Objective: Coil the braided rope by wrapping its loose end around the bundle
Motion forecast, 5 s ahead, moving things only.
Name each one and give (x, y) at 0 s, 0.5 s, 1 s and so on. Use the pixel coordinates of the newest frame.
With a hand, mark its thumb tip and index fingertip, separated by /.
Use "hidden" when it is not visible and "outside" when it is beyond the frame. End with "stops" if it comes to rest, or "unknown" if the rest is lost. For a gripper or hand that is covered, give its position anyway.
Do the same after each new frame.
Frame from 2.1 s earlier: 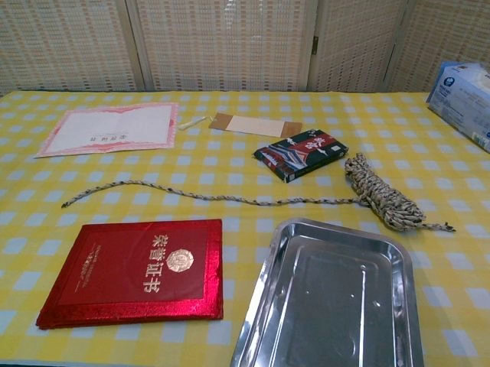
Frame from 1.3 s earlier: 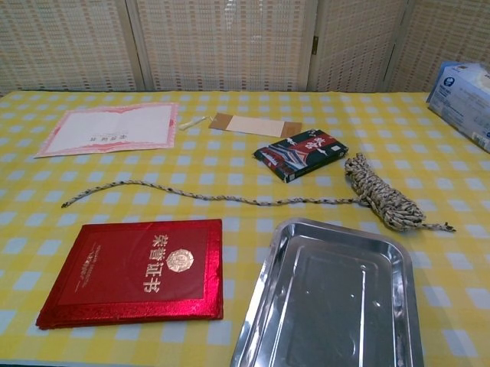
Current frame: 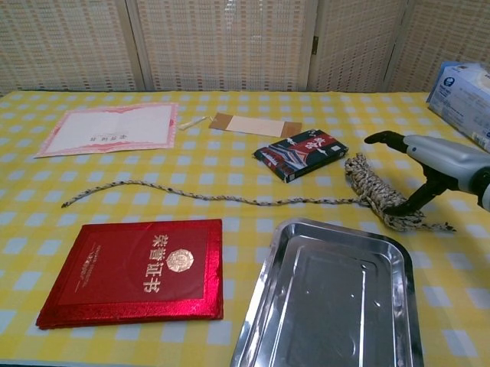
braided rope bundle: (369, 195) (358, 196) (358, 196) (359, 195) (361, 194) (363, 192) (361, 180) (358, 167) (353, 155) (350, 150) (350, 152)
left robot hand: outside outside outside outside outside outside outside (80, 144)/(99, 125) (92, 161)/(108, 144) (105, 178)/(116, 165) (110, 187)/(117, 176)
right robot hand: (384, 211)/(365, 141) (422, 201)/(405, 137) (418, 213)/(386, 148) (405, 209)/(382, 174) (396, 206)/(380, 182) (392, 203)/(382, 183) (390, 190)/(380, 170) (384, 176)/(374, 156) (380, 163)/(370, 143) stops

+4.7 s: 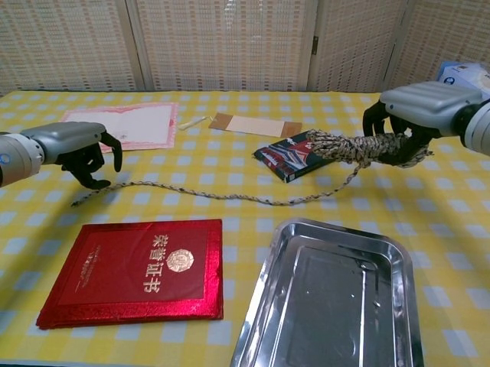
braided rope bundle: (350, 151) (350, 153) (351, 155) (351, 153) (328, 141) (271, 149) (228, 150) (226, 116) (258, 63) (288, 46) (265, 84)
left robot hand: (109, 183)/(118, 171) (111, 189)/(117, 179) (111, 191)/(115, 183) (109, 185)/(111, 179) (111, 146)/(114, 141) (156, 74)/(159, 68) (185, 30)/(188, 24) (168, 52)/(171, 46) (119, 101)/(122, 95) (97, 126)/(100, 120) (120, 117)/(123, 111)
right robot hand: (377, 158)/(368, 138) (378, 160)/(369, 141) (378, 163)/(369, 143) (377, 161)/(369, 141) (353, 151)/(345, 128) (294, 164)/(286, 140) (248, 166)/(243, 142) (237, 132)/(239, 111) (262, 80)/(269, 58) (290, 62)/(299, 36) (278, 103)/(279, 71)

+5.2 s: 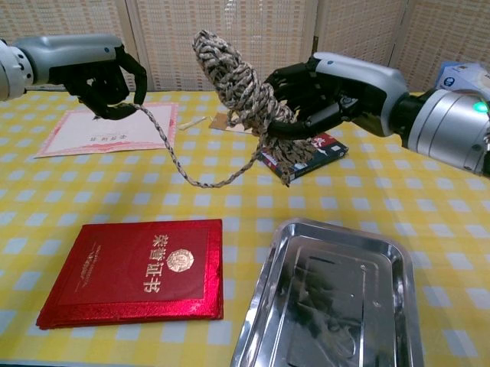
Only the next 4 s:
braided rope bundle: (249, 106) (220, 139) (212, 158) (227, 121) (248, 61) (264, 32) (280, 20) (294, 20) (308, 34)
left robot hand: (135, 109)/(139, 103) (173, 87)/(178, 79) (206, 60)/(210, 54) (200, 59)/(203, 53) (179, 79)/(183, 73) (149, 99)/(153, 93) (133, 102)/(136, 96) (125, 105)/(133, 86) (105, 114)/(132, 43)
right robot hand: (269, 128)/(265, 93) (243, 160)/(233, 126) (230, 179)/(224, 147) (234, 140)/(241, 110) (250, 84)/(262, 58) (262, 51)/(277, 23) (279, 36)/(293, 8) (296, 36)/(306, 5) (312, 50)/(317, 15)

